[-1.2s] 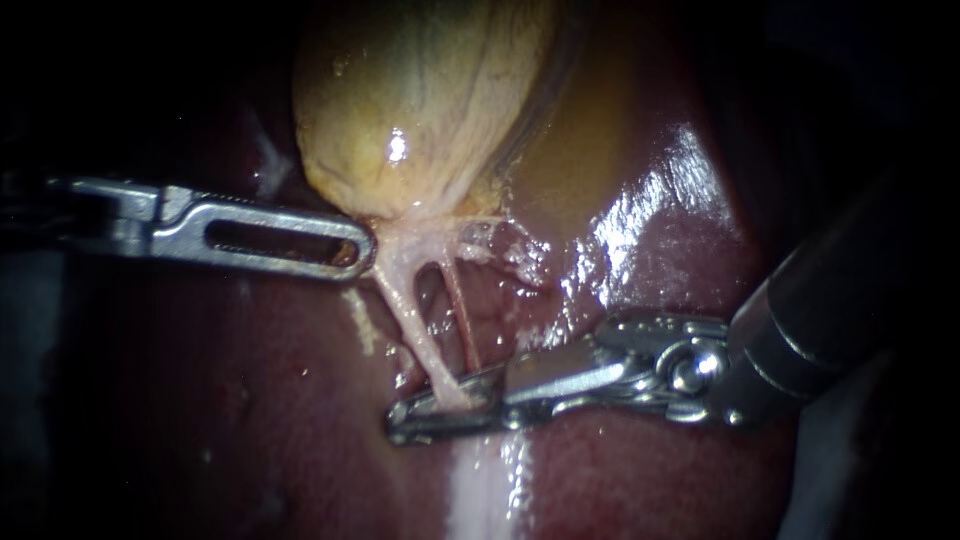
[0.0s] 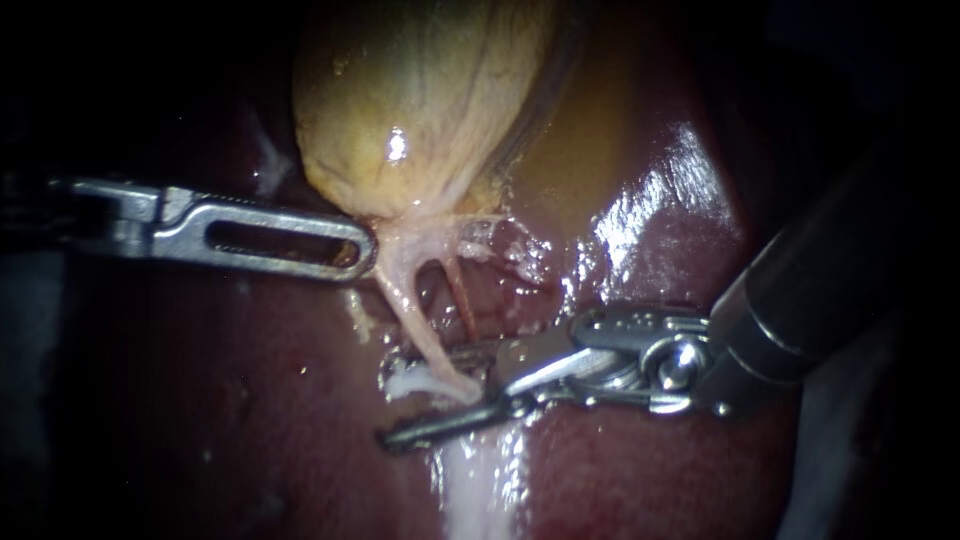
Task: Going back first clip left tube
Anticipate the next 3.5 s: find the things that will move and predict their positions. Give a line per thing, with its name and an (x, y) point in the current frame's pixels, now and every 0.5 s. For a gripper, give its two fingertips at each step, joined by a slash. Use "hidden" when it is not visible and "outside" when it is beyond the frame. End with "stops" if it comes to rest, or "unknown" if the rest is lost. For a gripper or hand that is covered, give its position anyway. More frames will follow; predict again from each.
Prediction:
white surgical clip: (432, 387) (434, 393) (436, 398) (438, 403) (442, 405) stops
pale pink duct tube: (420, 330) (421, 331) (421, 332) (422, 333) (440, 336) (459, 338) stops
left gripper: (374, 245)/(370, 258) (372, 246)/(369, 259) (371, 246)/(367, 260) (369, 247)/(366, 261) (405, 258)/(401, 272) (440, 269)/(436, 282) (448, 268)/(443, 281) (441, 262)/(437, 276)
right gripper: (386, 364)/(379, 441) (423, 346)/(418, 429) (461, 327)/(458, 417) (498, 309)/(497, 405) (527, 289)/(530, 387) (557, 269)/(563, 369) (569, 261)/(577, 361) (569, 261)/(578, 361)

